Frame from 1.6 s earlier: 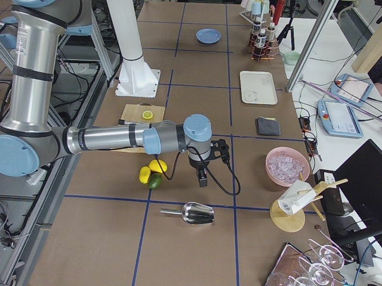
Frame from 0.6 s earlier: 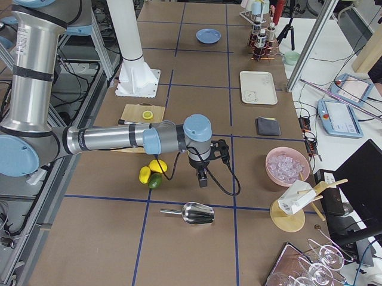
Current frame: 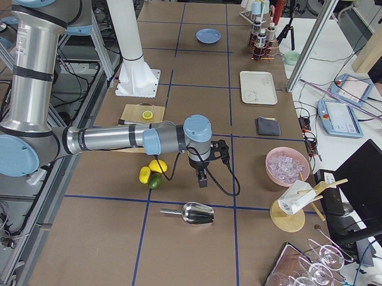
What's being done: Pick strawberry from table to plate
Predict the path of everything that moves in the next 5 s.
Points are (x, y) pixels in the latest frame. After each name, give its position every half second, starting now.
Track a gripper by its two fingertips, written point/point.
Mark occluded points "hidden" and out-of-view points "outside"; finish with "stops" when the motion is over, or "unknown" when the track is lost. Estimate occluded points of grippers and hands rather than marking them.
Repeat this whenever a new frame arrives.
blue plate: (208, 36) (208, 36) (208, 36) (208, 36) (208, 36) (208, 36) (208, 36) (208, 36) (208, 36) (208, 39) (207, 50)
robot's left gripper: outside outside/(211, 1) (211, 11)/(207, 15) (208, 22)/(205, 26) (208, 27)/(206, 30) (209, 29)/(207, 31) (209, 29)/(208, 32) (210, 30)/(209, 33) (210, 31)/(209, 33) (210, 32)/(210, 32) (213, 33)/(213, 33)

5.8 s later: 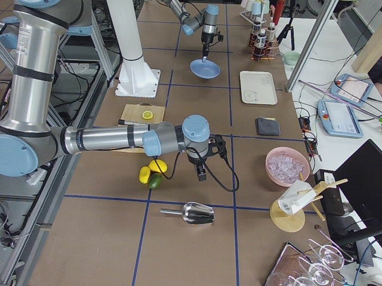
blue plate: (205, 69) (202, 74) (200, 80) (199, 83) stops
robot's left gripper: (203, 62)/(203, 62) (196, 76)/(196, 76) (196, 77)/(196, 77) (197, 76)/(197, 76) (197, 74)/(197, 75) (197, 71)/(198, 74) (199, 69)/(200, 72) (205, 62)/(206, 64) (207, 56)/(208, 58) stops
robot's right gripper: (195, 158)/(201, 177) (196, 157)/(201, 176) (196, 156)/(201, 175) (196, 156)/(201, 175) (195, 155)/(201, 174) (196, 152)/(202, 170) (198, 147)/(200, 164) (197, 152)/(198, 167) (195, 156)/(196, 170) (199, 157)/(199, 169) (199, 161)/(199, 167)

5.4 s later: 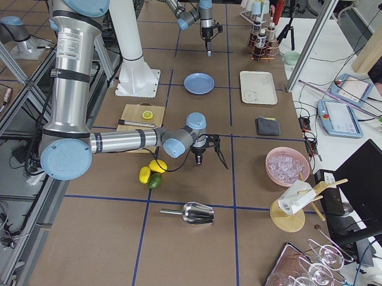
red strawberry: (200, 164) (201, 133) (202, 109) (200, 99) (198, 90) (197, 82) stops
robot's left gripper: (207, 55)/(208, 57) (207, 53)/(208, 56) (208, 44)/(207, 47) (210, 28)/(208, 31) (212, 22)/(209, 25) (212, 22)/(209, 25) (212, 21)/(209, 25) (212, 22)/(210, 25) (212, 22)/(209, 25) (212, 16)/(208, 20) outside/(213, 4)
robot's right gripper: (200, 156)/(200, 161) (203, 122)/(203, 127) (198, 88)/(197, 92) (198, 80)/(196, 83) (197, 82)/(196, 85) (198, 82)/(196, 85) (198, 83)/(196, 86) (198, 83)/(196, 88) (202, 77)/(197, 86) (208, 81)/(204, 93) (208, 114)/(208, 128)

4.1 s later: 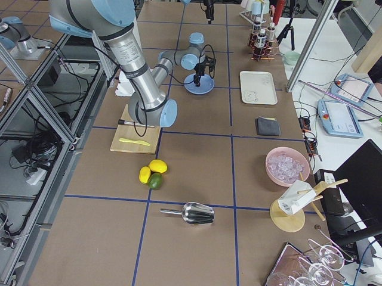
robot's left gripper: (211, 21)/(209, 25) (213, 13)/(208, 17) outside/(214, 1) outside outside outside outside outside outside outside/(210, 1) outside/(208, 0)
robot's right gripper: (203, 76)/(199, 86) (208, 85)/(205, 97) (208, 122)/(209, 137) (203, 158)/(208, 176) (195, 170)/(199, 189) (196, 167)/(200, 186) stops

